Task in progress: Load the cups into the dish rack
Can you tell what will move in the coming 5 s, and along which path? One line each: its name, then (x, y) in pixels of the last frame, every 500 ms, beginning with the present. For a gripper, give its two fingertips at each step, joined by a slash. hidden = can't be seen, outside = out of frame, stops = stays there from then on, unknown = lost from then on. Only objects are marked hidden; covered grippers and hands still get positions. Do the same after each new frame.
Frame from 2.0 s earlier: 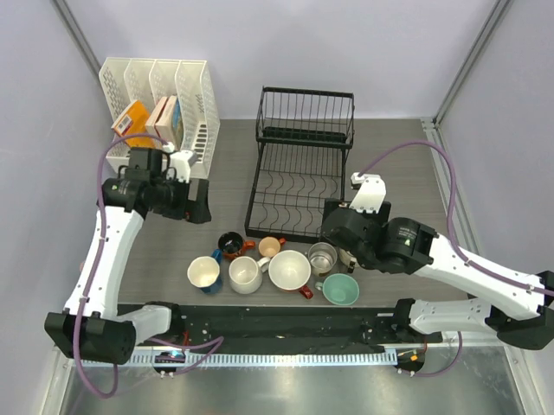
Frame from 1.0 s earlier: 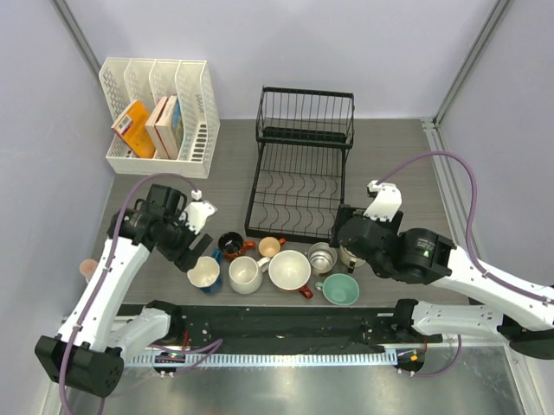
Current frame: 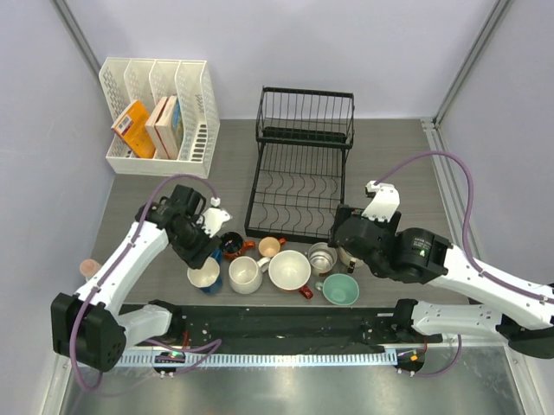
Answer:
blue mug: (205, 273) (206, 271) (201, 245) (219, 237) (248, 240) (252, 216) (251, 218) (250, 225) (252, 228) (253, 226) (264, 211)
robot's left gripper: (191, 254)/(202, 267) (200, 262)/(201, 263) (195, 236)/(196, 237) (212, 225)/(213, 226) (241, 226)/(241, 226) (246, 206)/(245, 206) (244, 208)/(244, 208) (246, 218)/(246, 218) (248, 221)/(248, 221) (247, 219)/(247, 218) (244, 210)/(244, 206)
robot's right gripper: (334, 229)/(368, 232) (334, 229)/(368, 233) (327, 230)/(360, 233) (292, 231)/(320, 231) (274, 258)/(284, 250) (267, 270)/(264, 254) (267, 272)/(266, 253) (258, 264)/(262, 242) (250, 252)/(258, 231) (251, 236)/(257, 223) (260, 218)/(274, 212)

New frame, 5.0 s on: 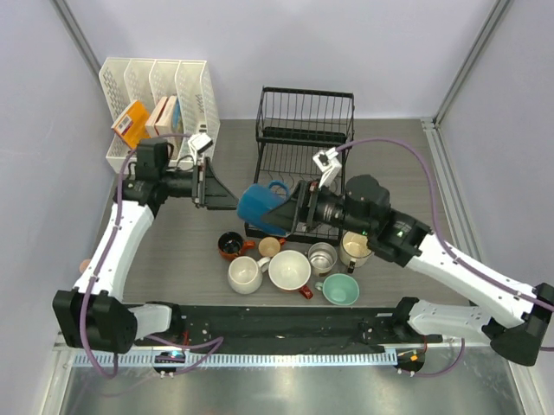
blue mug: (265, 210) (316, 191) (325, 196) (293, 195) (268, 205) (267, 205) (268, 199) (272, 192) stops
robot's left gripper: (242, 206)/(242, 203) (214, 195)/(228, 198) (206, 202)/(221, 209) (206, 204)/(221, 211) (204, 207)/(219, 215) (204, 208)/(219, 216) (209, 213)/(222, 220) (222, 220)/(234, 229) (247, 229)/(258, 242) (243, 228)/(255, 242) (241, 229)/(252, 243)
robot's right gripper: (264, 214)/(280, 210) (300, 192)/(329, 192) (314, 199)/(341, 198) (284, 192)/(308, 198) (258, 201)/(282, 208) (254, 204)/(279, 211) (245, 199)/(274, 203) (269, 185)/(302, 188) (345, 240)/(375, 244) (360, 258)/(387, 265) (358, 263)/(378, 267)

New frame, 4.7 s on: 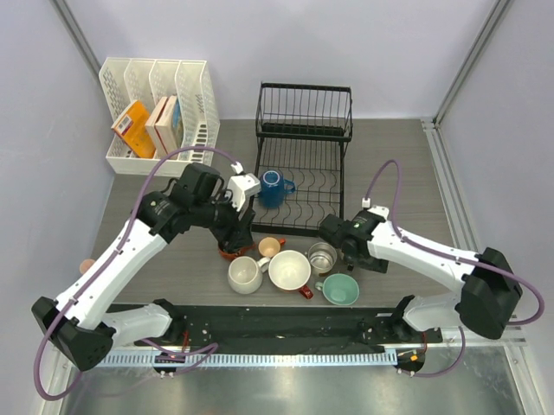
cream mug with black handle: (356, 249) (355, 247) (354, 246) (354, 246) (354, 248) (349, 224) (314, 207) (290, 182) (275, 175) (267, 169) (268, 174)
robot's left gripper: (242, 229)/(254, 243) (241, 229)/(252, 243) (241, 229)/(252, 243) (239, 230)/(250, 244) (237, 231)/(248, 245) (253, 229)/(263, 243) (259, 199)/(261, 189) (263, 206)/(263, 197) (264, 202)/(266, 193) (263, 201)/(265, 193) (261, 200)/(261, 198)
robot's right gripper: (361, 261)/(383, 266) (349, 251)/(374, 258) (358, 244)/(381, 252) (363, 248)/(380, 254) (366, 254)/(369, 255) (365, 228)/(368, 230) (317, 211)/(318, 213) (286, 181)/(286, 182) (268, 179)/(269, 180) (259, 173)/(259, 174) (259, 179)/(258, 180)

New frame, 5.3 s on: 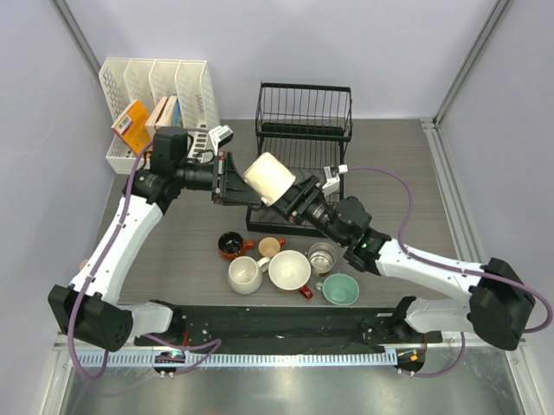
cream mug with black handle: (269, 179) (271, 180) (289, 197) (312, 201) (323, 195) (327, 189) (325, 193) stops
robot's left gripper: (260, 200)/(261, 199) (259, 194)/(261, 193) (277, 214)/(280, 215) (297, 216)/(300, 218) (310, 207)/(313, 209) (313, 204)/(315, 207) (312, 204)/(318, 209) (308, 195)/(319, 203) (270, 204)/(280, 217) (248, 244)/(256, 256) (240, 257)/(247, 268)
robot's right gripper: (262, 192)/(265, 200) (283, 212)/(291, 221) (342, 199)/(345, 206) (351, 203)/(354, 210) (350, 209)/(353, 215) (352, 211)/(355, 217) (352, 214)/(356, 220) (341, 216)/(354, 224) (329, 247)/(347, 251) (323, 259)/(342, 261) (326, 258)/(344, 260)

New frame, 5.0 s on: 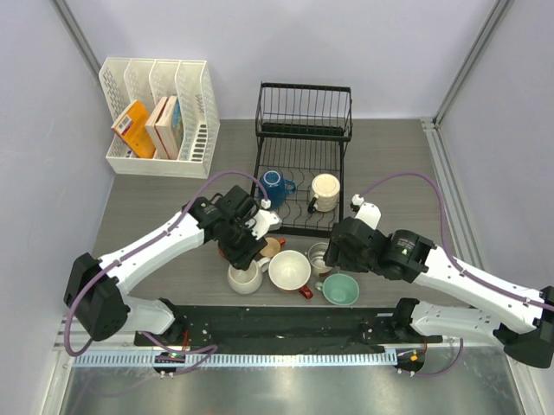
white speckled mug: (246, 275) (246, 275) (246, 275) (246, 275) (246, 273) (247, 265) (251, 250) (261, 227) (270, 222) stops
robot's left gripper: (240, 257)/(247, 268) (241, 262)/(247, 271) (243, 250)/(249, 260) (240, 255)/(246, 265) (241, 258)/(243, 261) (241, 258)/(242, 260) (235, 225)/(236, 226) (256, 205)/(257, 206) (262, 211)/(262, 210) stops
robot's right gripper: (326, 257)/(344, 260) (327, 256)/(345, 259) (325, 256)/(344, 259) (327, 254)/(345, 258) (328, 254)/(346, 257) (327, 253)/(345, 257) (310, 246)/(328, 250) (303, 230)/(312, 233) (308, 219)/(327, 220) (310, 217)/(337, 214) (296, 202)/(310, 205)

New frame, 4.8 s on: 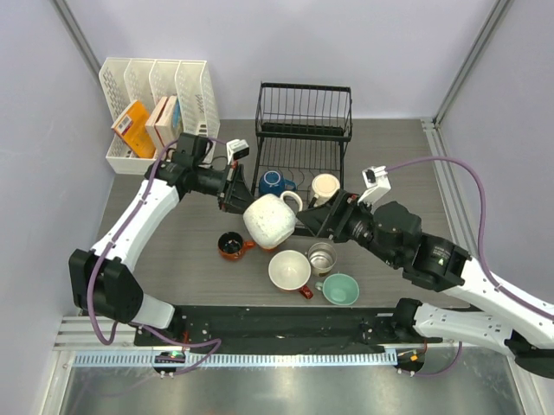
white speckled mug: (270, 220) (271, 220) (268, 303) (241, 351) (235, 350) (235, 350) (234, 352) (231, 356) stops
red mug with white interior: (290, 271) (290, 271) (283, 292) (277, 307) stops
robot's left gripper: (263, 213)/(263, 212) (262, 210)/(262, 210) (258, 203)/(258, 203) (268, 218)/(268, 218) (240, 176)/(240, 176) (237, 176)/(236, 175) (236, 171)/(235, 170) (235, 169)/(232, 162) (196, 152)/(189, 139) (278, 139)/(268, 138) (290, 105)/(276, 120)
robot's right gripper: (298, 214)/(318, 215) (290, 193)/(301, 197) (296, 194)/(306, 198) (292, 202)/(310, 208) (298, 199)/(320, 206) (304, 197)/(328, 205) (306, 198)/(332, 206) (308, 193)/(335, 200) (343, 170)/(375, 181) (352, 164)/(386, 175) (357, 158)/(391, 168)

